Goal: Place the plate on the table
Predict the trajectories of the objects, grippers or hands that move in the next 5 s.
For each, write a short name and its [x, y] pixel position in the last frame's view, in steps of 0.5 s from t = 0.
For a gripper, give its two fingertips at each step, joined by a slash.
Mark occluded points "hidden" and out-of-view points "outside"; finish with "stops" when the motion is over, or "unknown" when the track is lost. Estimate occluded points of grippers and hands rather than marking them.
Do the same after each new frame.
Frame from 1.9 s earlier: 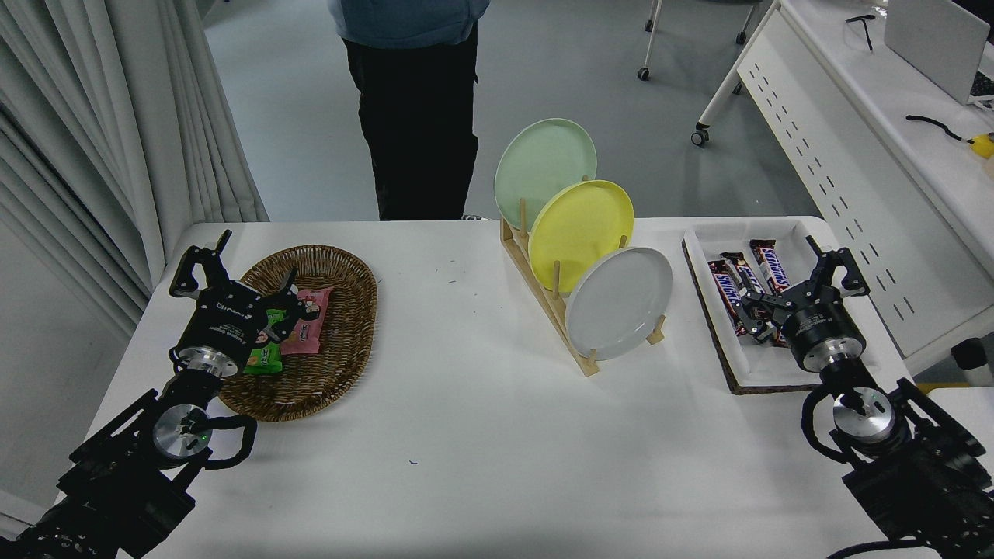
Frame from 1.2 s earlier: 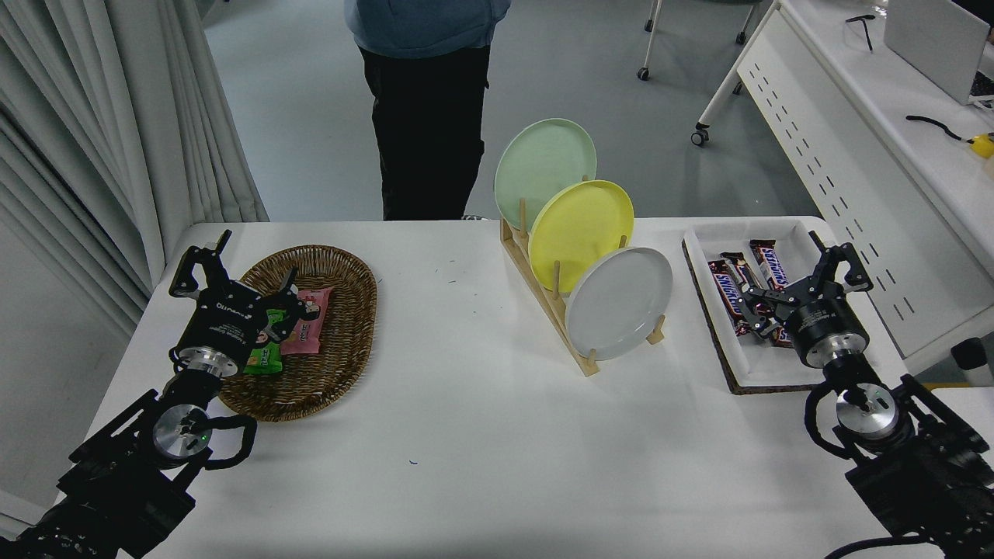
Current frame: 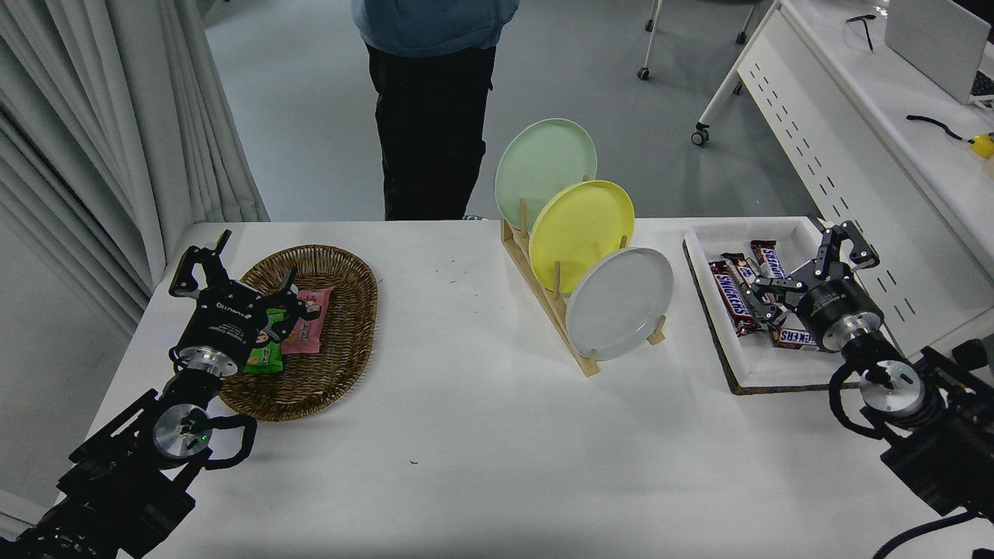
robot's right gripper: [819, 220]/[761, 258] [793, 208]/[753, 262] [756, 214]/[738, 279] [724, 221]/[719, 287] [669, 217]/[672, 282] [626, 206]/[629, 270] [626, 208]/[632, 270] [618, 211]/[633, 270] [623, 211]/[636, 270] [627, 213]/[634, 258] [620, 218]/[626, 259]

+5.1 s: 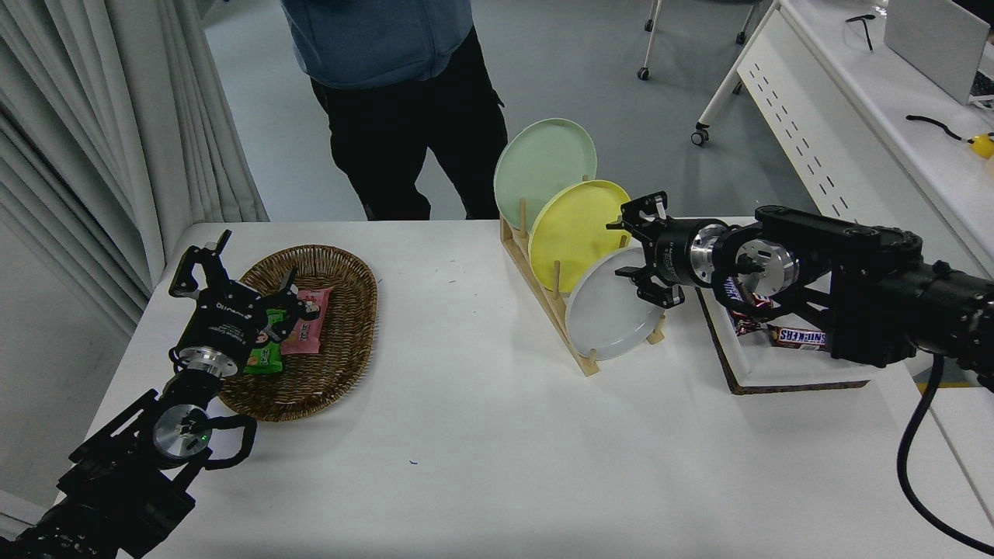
grey plate: [618, 303] [618, 303] [618, 303] [618, 303] [616, 304] [620, 299] [645, 257] [637, 208] [624, 201] [591, 261] [521, 357]
robot's right gripper: [616, 222]/[622, 258] [610, 230]/[614, 257] [608, 237]/[610, 251] [609, 243]/[611, 253] [613, 243]/[613, 245] [618, 247]/[618, 247] [651, 197]/[651, 197] [656, 127]/[656, 127] [652, 111]/[652, 111] [625, 183]/[625, 183] [563, 287]/[563, 287]

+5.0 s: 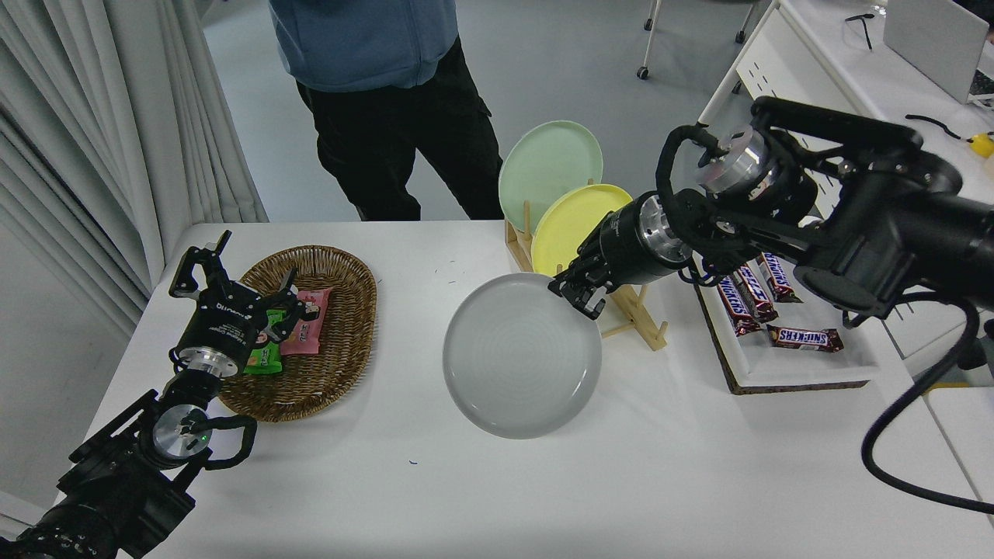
grey plate: [522, 356] [479, 402] [472, 451] [491, 468] [502, 481] stops
robot's right gripper: [565, 286]/[565, 286] [528, 340]/[528, 340] [521, 395]/[521, 395] [545, 423]/[545, 423] [550, 436]/[550, 436] [570, 412]/[534, 451] [558, 379]/[524, 422] [514, 244]/[495, 306] [574, 111]/[544, 178] [724, 76]/[666, 127] [810, 144]/[747, 186]

